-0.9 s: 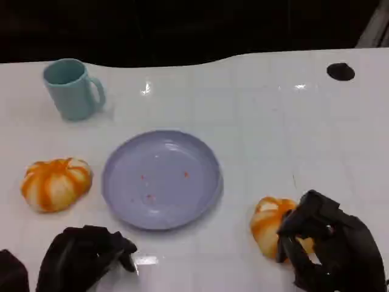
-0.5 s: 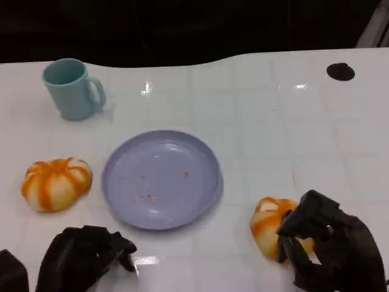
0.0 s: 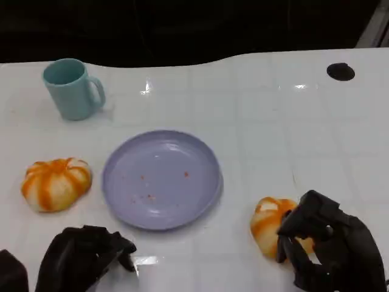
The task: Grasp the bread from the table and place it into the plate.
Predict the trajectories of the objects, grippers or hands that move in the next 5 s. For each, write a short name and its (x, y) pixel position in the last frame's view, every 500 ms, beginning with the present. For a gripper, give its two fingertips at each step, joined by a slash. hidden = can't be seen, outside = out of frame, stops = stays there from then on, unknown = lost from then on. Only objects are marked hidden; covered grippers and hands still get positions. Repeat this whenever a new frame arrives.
orange-striped bread bun: (286, 229) (286, 229) (286, 229) (286, 229) (286, 229) (286, 229) (285, 228) (278, 215) (260, 197) (231, 177) (197, 163)
right gripper: (283, 238)/(277, 233) (281, 242)/(270, 234) (286, 250)/(266, 221) (292, 258)/(261, 207) (295, 264)/(257, 196) (297, 264)/(261, 201) (295, 259)/(263, 205) (285, 244)/(262, 200) (267, 226)/(250, 187) (239, 207)/(223, 165) (207, 193)/(188, 152)

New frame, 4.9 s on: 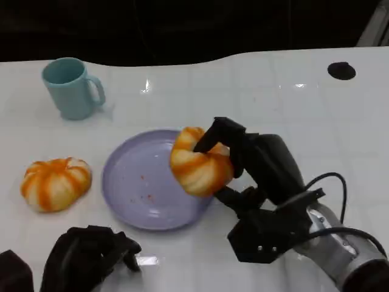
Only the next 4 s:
orange-striped bread bun: (202, 162) (175, 169) (162, 176) (149, 183) stops
left gripper: (128, 252)/(141, 249) (128, 255)/(142, 252) (129, 255)/(143, 253) (130, 256)/(143, 254) (132, 254)/(145, 251) (134, 254)/(147, 251) (134, 257)/(148, 254) (133, 259)/(147, 256) (129, 257)/(143, 254)
right gripper: (213, 192)/(194, 151) (186, 196)/(166, 157) (181, 191)/(162, 145) (175, 185)/(158, 133) (201, 194)/(184, 138) (239, 207)/(220, 180) (269, 228)/(253, 217) (292, 245)/(279, 243) (294, 242)/(280, 239)

